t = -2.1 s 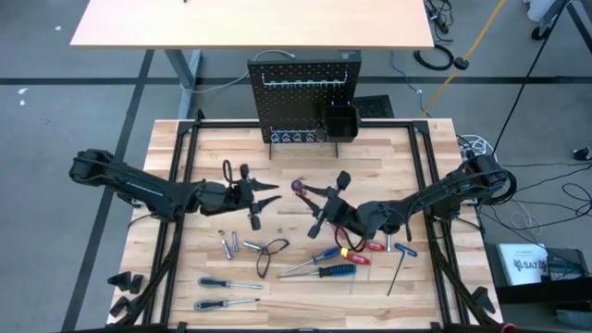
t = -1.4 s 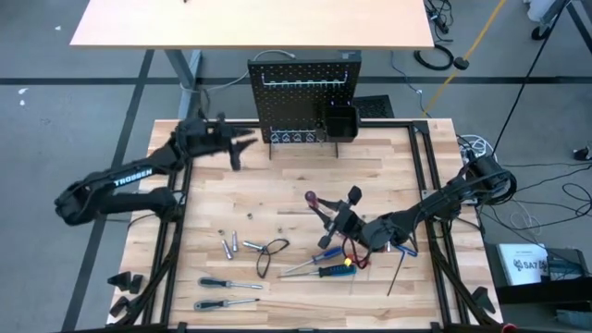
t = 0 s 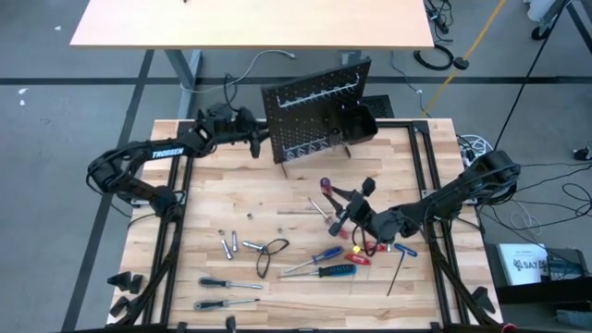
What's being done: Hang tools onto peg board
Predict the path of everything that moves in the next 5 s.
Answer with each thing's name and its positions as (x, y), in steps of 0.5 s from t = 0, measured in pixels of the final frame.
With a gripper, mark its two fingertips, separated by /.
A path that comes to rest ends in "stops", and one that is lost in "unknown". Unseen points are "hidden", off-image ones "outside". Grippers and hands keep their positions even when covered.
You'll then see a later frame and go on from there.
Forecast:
red and blue handled screwdriver: (327, 188) (329, 187) (332, 187) (329, 170) (327, 156) (330, 150) (330, 144) (328, 143) (327, 142) (327, 145) (328, 150)
robot's left gripper: (274, 129)/(276, 134) (270, 142)/(272, 148) (255, 158)/(257, 165) (257, 164)/(259, 171) stops
robot's right gripper: (326, 191)/(329, 187) (364, 181)/(368, 178) (360, 186)/(363, 183) (325, 170)/(327, 166) (322, 155)/(326, 153) (325, 150)/(329, 148) (326, 142)/(330, 140) (325, 139)/(329, 137) (323, 141)/(327, 138) (324, 145)/(328, 143) (321, 148)/(331, 143)

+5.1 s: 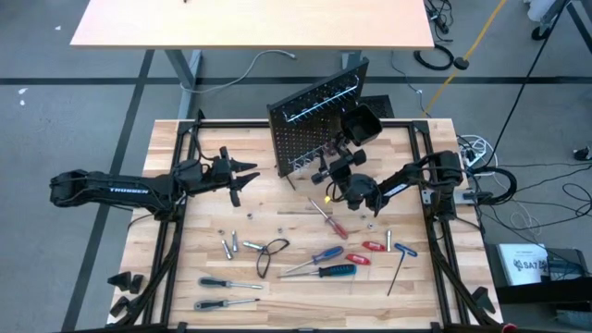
robot's left gripper: (258, 166)/(260, 173) (258, 166)/(260, 173) (258, 167)/(260, 175) (260, 192)/(259, 201) (280, 214)/(279, 223) (317, 220)/(314, 227) (322, 209)/(319, 216) (320, 205)/(317, 211) (320, 206)/(317, 212) (318, 208)/(316, 213) (313, 214)/(313, 215)
robot's right gripper: (319, 150)/(332, 144) (320, 162)/(332, 155) (317, 187)/(329, 178) (324, 208)/(334, 196) (332, 234)/(336, 221) (334, 245)/(337, 232) stops

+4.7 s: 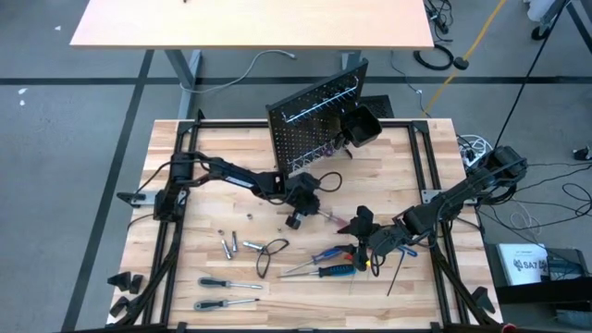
red handled screwdriver: (333, 218) (328, 223) (314, 216) (298, 212) (303, 215) (305, 213) (305, 210) (313, 200) (314, 179) (313, 169) (313, 164)
robot's left gripper: (317, 212)/(316, 213) (311, 214)/(310, 215) (296, 211)/(296, 212) (292, 216)/(292, 217) (294, 219)/(294, 220) (294, 219)/(294, 220) (297, 212)/(296, 217) (289, 202)/(288, 210) (275, 189)/(275, 197) stops
robot's right gripper: (335, 247)/(337, 233) (339, 243)/(340, 229) (346, 243)/(347, 228) (316, 231)/(319, 214) (312, 222)/(313, 204) (299, 221)/(300, 203) (299, 213)/(300, 208) (306, 201)/(308, 196) (309, 180)/(312, 176) (309, 167)/(312, 164) (309, 163)/(313, 160)

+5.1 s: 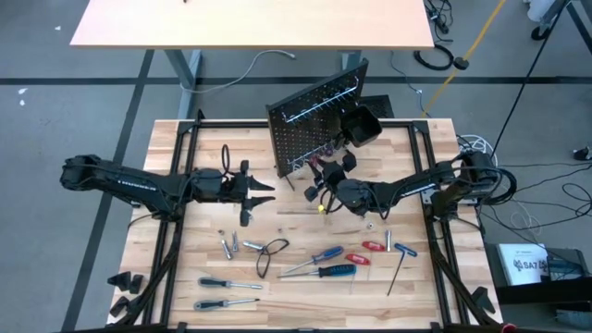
red handled screwdriver: (314, 163) (316, 156) (318, 150) (319, 147) (318, 146) (317, 144) (316, 143) (315, 147) (314, 158) (319, 151) (325, 143)
robot's right gripper: (310, 160)/(313, 157) (314, 150)/(318, 148) (315, 145)/(319, 143) (314, 141)/(318, 138) (313, 141)/(317, 139) (313, 142)/(317, 140) (313, 139)/(316, 137) (308, 145)/(312, 142) (310, 158)/(314, 155) (315, 153)/(318, 151) (319, 142)/(322, 141)

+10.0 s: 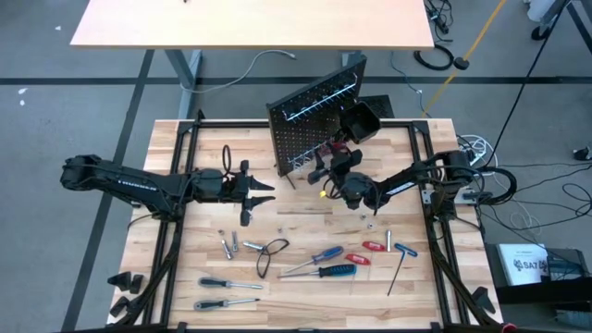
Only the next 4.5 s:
red handled screwdriver: (333, 148) (333, 148) (333, 148) (333, 148) (333, 148) (333, 148) (333, 148) (332, 148) (328, 150) (320, 155)
robot's right gripper: (315, 149)/(327, 143) (310, 163)/(323, 155) (308, 192)/(319, 182) (332, 180)/(338, 175) (346, 161)/(346, 161) (345, 150)/(345, 150) (336, 156)/(336, 156) (348, 148)/(348, 148) (341, 144)/(341, 144) (342, 144)/(342, 144)

